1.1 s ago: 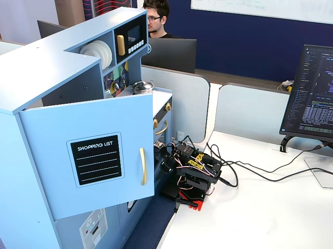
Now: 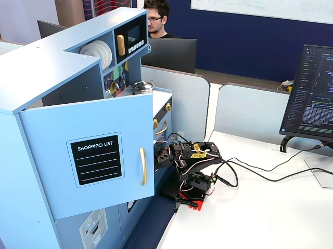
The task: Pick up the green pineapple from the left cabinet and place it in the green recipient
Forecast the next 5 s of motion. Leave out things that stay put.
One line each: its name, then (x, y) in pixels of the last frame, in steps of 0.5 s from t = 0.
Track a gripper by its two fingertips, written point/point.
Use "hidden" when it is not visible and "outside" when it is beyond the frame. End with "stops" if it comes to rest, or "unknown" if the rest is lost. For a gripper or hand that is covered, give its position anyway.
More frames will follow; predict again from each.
black robot gripper: (135, 167)/(135, 164) (127, 164)/(128, 160) (117, 163)/(118, 156) (109, 164)/(110, 155) (103, 162)/(104, 153) (99, 161)/(100, 153) (96, 159)/(97, 153) (95, 158)/(95, 153) (103, 149)/(104, 144) (118, 135)/(118, 131) (132, 122)/(133, 117)

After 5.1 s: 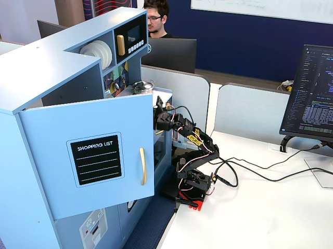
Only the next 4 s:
black robot gripper: (135, 119)/(136, 114) (119, 107)/(121, 103) (114, 104)/(116, 99) (123, 112)/(125, 107) (133, 121)/(135, 115) (138, 149)/(139, 146) (142, 167)/(144, 164) (145, 174)/(147, 171) (147, 177)/(149, 174)

